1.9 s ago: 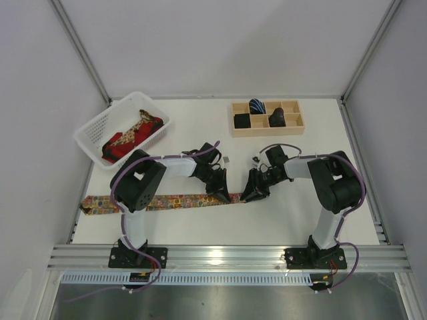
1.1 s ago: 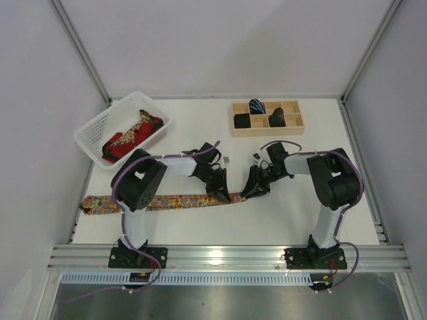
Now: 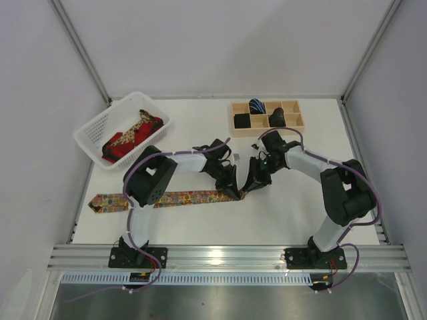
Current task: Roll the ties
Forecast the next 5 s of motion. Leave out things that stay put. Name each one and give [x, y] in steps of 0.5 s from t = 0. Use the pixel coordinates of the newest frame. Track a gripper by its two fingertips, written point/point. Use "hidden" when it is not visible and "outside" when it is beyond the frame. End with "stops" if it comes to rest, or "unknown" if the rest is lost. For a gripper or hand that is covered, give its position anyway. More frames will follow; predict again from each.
multicolored patterned tie: [160, 199] [159, 199] [158, 199] [157, 198] [156, 198] [154, 198] [151, 199] stops
robot's left gripper: [239, 199]/[239, 199] [234, 202]/[234, 202] [227, 199]/[227, 199] [232, 194]/[232, 194] [232, 192]/[232, 192] [226, 194]/[226, 194] [215, 195]/[216, 194] [202, 196]/[202, 196] stops
robot's right gripper: [245, 190]/[245, 191] [240, 193]/[241, 193] [241, 191]/[241, 191] [238, 189]/[239, 189] [237, 187]/[238, 187] [228, 188]/[229, 188] [226, 188]/[227, 188] [221, 189]/[222, 189] [213, 193]/[214, 193] [209, 196]/[212, 196] [207, 195]/[211, 197]

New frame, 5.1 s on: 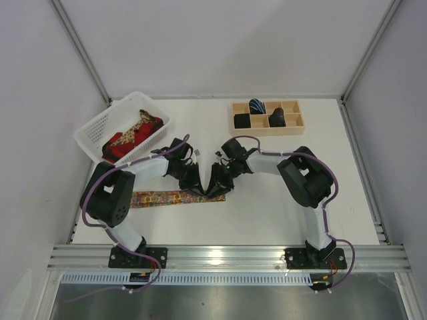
robot's left gripper: [203, 194]/[204, 194] [205, 193]/[205, 192] [207, 189]/[208, 189] [209, 187]/[209, 187] [211, 191]/[211, 191] [211, 193]/[211, 193] [210, 192]/[211, 192] [213, 194]/[214, 193] [211, 198]/[212, 198] stops
robot's right gripper: [207, 195]/[211, 197] [207, 194]/[210, 195] [207, 194]/[209, 195] [210, 195]/[210, 195] [211, 197]/[211, 197] [218, 191]/[218, 191] [220, 197]/[220, 197] [220, 197]/[220, 197] [222, 193]/[224, 194] [223, 196]/[230, 198] [222, 197]/[224, 198]

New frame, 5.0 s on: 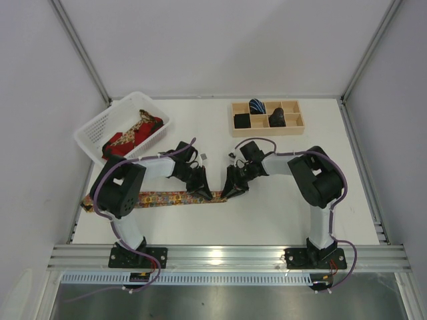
multicolored patterned tie: [149, 199] [159, 197] [180, 191] [184, 191] [186, 192] [184, 192] [183, 192] [181, 191] stops
robot's left gripper: [211, 198]/[211, 198] [217, 200]/[217, 199] [235, 203]/[235, 203] [235, 203]/[235, 203] [239, 196]/[240, 196] [245, 197]/[246, 197] [239, 197]/[239, 197] [234, 194]/[235, 194] [233, 198]/[233, 198] [238, 197]/[238, 197] [225, 201]/[227, 201]
robot's right gripper: [222, 197]/[224, 198] [231, 196]/[232, 197] [242, 203]/[244, 204] [250, 202]/[251, 203] [255, 200]/[257, 200] [253, 196]/[254, 196] [245, 194]/[246, 195] [244, 193]/[246, 194] [244, 193]/[245, 194] [237, 194]/[238, 194] [234, 195]/[236, 195]

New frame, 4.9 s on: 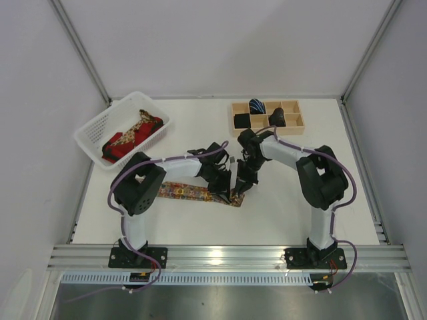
multicolored patterned tie: [179, 191] [178, 190] [176, 190] [176, 190] [172, 191] stops
robot's left gripper: [229, 201]/[230, 201] [219, 194]/[221, 194] [218, 199]/[218, 199] [217, 199]/[218, 199] [212, 202]/[212, 202] [202, 194]/[204, 194] [206, 190]/[207, 190] [215, 194]/[216, 193] stops
robot's right gripper: [235, 195]/[236, 195] [230, 192]/[232, 192] [224, 194]/[226, 194] [218, 194]/[225, 196] [213, 197]/[221, 199] [210, 196]/[216, 198] [215, 202]/[215, 202] [216, 202]/[216, 202] [222, 200]/[222, 200] [226, 204]/[226, 204] [230, 196]/[234, 198]

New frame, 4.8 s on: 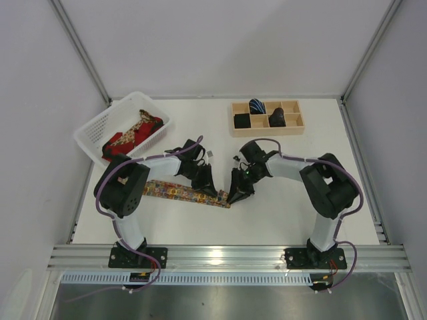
robot's left gripper: [216, 195]/[216, 195] [216, 195]/[217, 195] [217, 195]/[219, 194] [216, 195]/[220, 194] [212, 192]/[217, 190] [203, 193]/[208, 190] [201, 197]/[205, 193] stops
robot's right gripper: [228, 202]/[230, 202] [226, 190]/[237, 189] [228, 199]/[239, 185] [222, 205]/[230, 190] [221, 205]/[229, 187] [220, 204]/[228, 186] [218, 207]/[225, 188] [217, 208]/[224, 190] [215, 209]/[222, 190] [211, 208]/[217, 192] [211, 206]/[215, 196]

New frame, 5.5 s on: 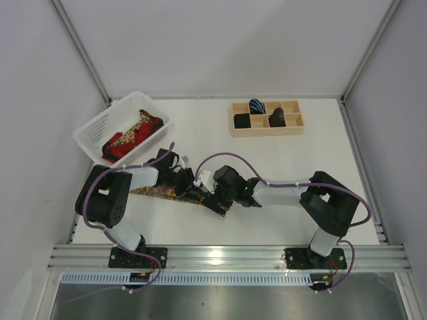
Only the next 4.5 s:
robot's left gripper: [200, 198]/[205, 195] [200, 198]/[204, 195] [200, 198]/[205, 195] [200, 198]/[205, 195] [200, 198]/[205, 195] [198, 194]/[204, 189] [207, 189]/[210, 187] [219, 192]/[221, 191] [218, 195]/[220, 194] [215, 199]/[217, 198]
robot's right gripper: [214, 209]/[222, 190] [225, 212]/[231, 192] [219, 209]/[224, 190] [216, 209]/[219, 196] [216, 205]/[217, 200] [219, 206]/[228, 188] [226, 172]/[245, 167] [237, 198]/[246, 203] [230, 196]/[238, 203] [222, 198]/[231, 205]

